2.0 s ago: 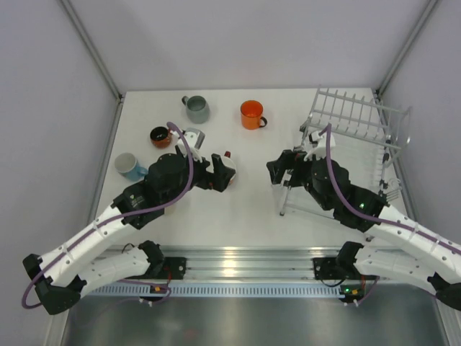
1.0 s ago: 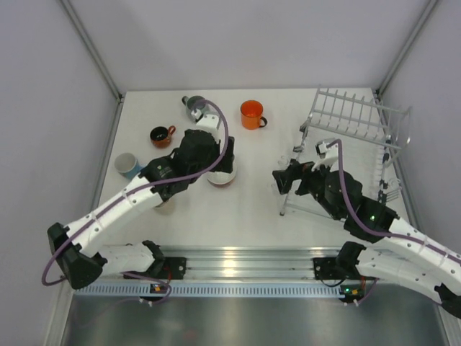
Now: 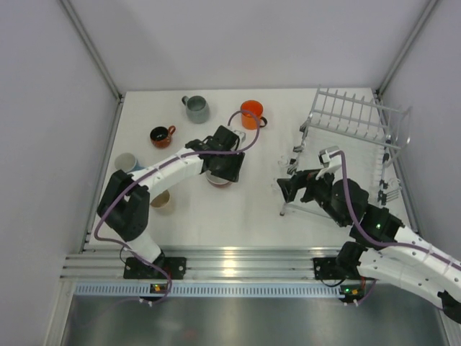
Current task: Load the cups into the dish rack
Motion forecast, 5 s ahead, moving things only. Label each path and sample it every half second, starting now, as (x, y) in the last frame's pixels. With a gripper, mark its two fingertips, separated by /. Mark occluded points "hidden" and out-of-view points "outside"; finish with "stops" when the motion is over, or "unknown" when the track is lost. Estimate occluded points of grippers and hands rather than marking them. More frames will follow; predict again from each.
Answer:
red floral mug: (220, 172) (218, 172) (226, 173) (245, 170) (251, 167) (252, 177) (249, 188) (244, 197) stops
robot's left gripper: (227, 177)/(237, 180) (232, 178)/(232, 178) (237, 175)/(238, 176) (248, 172)/(248, 172) (248, 174)/(248, 175) (250, 176)/(250, 177) (248, 180)/(248, 180) (233, 199)/(233, 199) (245, 187)/(245, 187) (244, 189)/(244, 189) (245, 186)/(245, 185)
robot's right gripper: (278, 179)/(303, 171) (280, 178)/(304, 171) (276, 183)/(299, 175) (269, 180)/(288, 175) (267, 173)/(283, 169) (277, 160)/(303, 148) (274, 167)/(293, 152) (263, 183)/(279, 171) (261, 181)/(271, 172) (257, 180)/(260, 177) (258, 181)/(260, 178)

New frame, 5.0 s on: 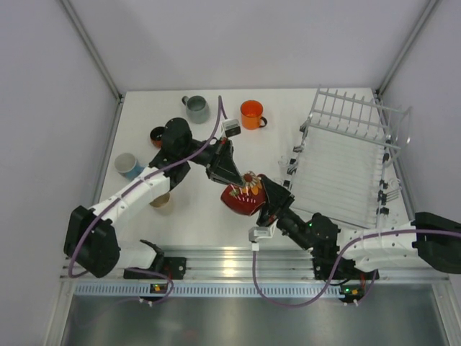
red floral mug: (245, 194) (241, 188) (241, 187) (242, 178) (265, 165) (318, 165) (345, 165) (358, 166) stops
robot's left gripper: (245, 186)/(245, 185) (254, 178)/(255, 172) (251, 163)/(252, 148) (214, 107)/(220, 92) (193, 143)/(209, 133) (190, 145)/(206, 138) (188, 144)/(205, 138) (187, 144)/(204, 138) (185, 143)/(202, 138) (182, 140)/(200, 135) (182, 141)/(199, 135)
robot's right gripper: (258, 181)/(260, 178) (256, 182)/(259, 179) (256, 183)/(258, 180) (256, 183)/(259, 179) (273, 184)/(277, 182) (317, 186)/(322, 187) (333, 188)/(337, 190) (343, 182)/(346, 185) (346, 185)/(349, 187) (345, 184)/(348, 187) (345, 181)/(349, 184)

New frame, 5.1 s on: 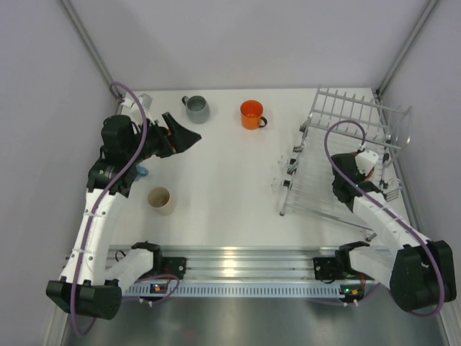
red floral mug: (359, 165) (360, 160) (362, 158) (361, 156) (362, 155) stops
robot's left gripper: (182, 141)/(199, 135) (181, 138)/(199, 133) (181, 138)/(199, 133) (181, 138)/(198, 134) (181, 138)/(198, 134) (180, 138)/(198, 134) (175, 143)/(195, 136) (185, 132)/(209, 128) (215, 109)/(235, 102) (237, 125)/(253, 117) (240, 120)/(254, 111)
robot's right gripper: (346, 181)/(349, 183) (349, 175)/(355, 178) (354, 173)/(359, 176) (357, 172)/(359, 173) (360, 171)/(362, 171) (361, 170)/(363, 171) (341, 165)/(346, 168) (302, 168)/(308, 169) (295, 173)/(301, 173) (300, 170)/(308, 169) (302, 170)/(310, 169)

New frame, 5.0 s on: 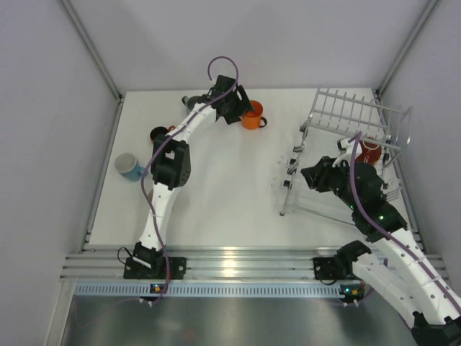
orange mug with black handle: (253, 115) (253, 117) (251, 123) (245, 125) (244, 126) (241, 129) (238, 133) (235, 137) (238, 140) (249, 144) (287, 152)
robot's left gripper: (240, 120)/(254, 111) (243, 122)/(244, 121) (240, 130)/(240, 130) (236, 127)/(236, 127) (237, 126)/(237, 126) (233, 128)/(233, 127) (231, 132)/(232, 132) (230, 133)/(230, 133) (232, 135)/(232, 135) (233, 138)/(235, 139) (227, 145)/(233, 145)
robot's right gripper: (302, 169)/(310, 169) (302, 170)/(310, 169) (294, 173)/(305, 172) (277, 175)/(290, 174) (256, 171)/(263, 171) (243, 165)/(245, 163) (231, 161)/(231, 160) (229, 157)/(229, 156) (227, 159)/(227, 159) (234, 162)/(235, 162) (273, 167)/(275, 167)

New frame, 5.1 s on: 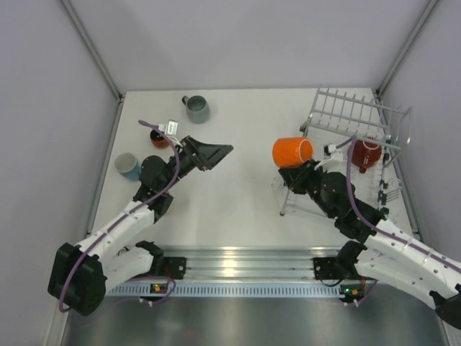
orange mug with black handle: (292, 153) (316, 156) (327, 155) (323, 150) (321, 143) (322, 138) stops
robot's left gripper: (225, 146)/(232, 146) (219, 148)/(227, 148) (214, 150)/(223, 151) (214, 151)/(224, 152) (215, 153)/(225, 153) (216, 153)/(225, 153) (215, 153)/(225, 153) (213, 153)/(224, 152) (182, 131)/(205, 127) (176, 116)/(203, 113) (185, 109)/(206, 109)
robot's right gripper: (282, 169)/(284, 169) (314, 178)/(317, 179) (321, 171)/(324, 172) (318, 169)/(320, 170) (314, 161)/(317, 162) (315, 151)/(321, 153) (316, 152)/(322, 154) (316, 153)/(324, 156) (299, 157)/(321, 158) (294, 164)/(315, 160) (295, 166)/(316, 160)

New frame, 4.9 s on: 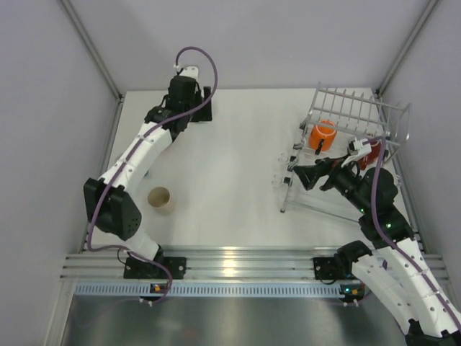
grey-green mug: hidden (197, 109) (197, 109) (197, 109) (197, 109) (198, 110) (199, 110) (199, 110) (202, 112) (213, 118) (223, 112)
robot's left gripper: (186, 111)/(207, 111) (182, 101)/(199, 97) (187, 109)/(201, 103) (187, 108)/(201, 103) (183, 113)/(195, 107) (187, 114)/(194, 110) (186, 114)/(194, 110) (187, 115)/(194, 111) (190, 117)/(192, 116) (205, 127)/(206, 126) (217, 122)/(218, 121)
robot's right gripper: (295, 166)/(316, 160) (295, 167)/(316, 160) (294, 167)/(316, 160) (294, 168)/(315, 161) (294, 168)/(316, 161) (293, 168)/(315, 161) (293, 168)/(315, 161) (294, 167)/(316, 161) (293, 168)/(315, 162) (293, 168)/(315, 162) (289, 143)/(314, 133)

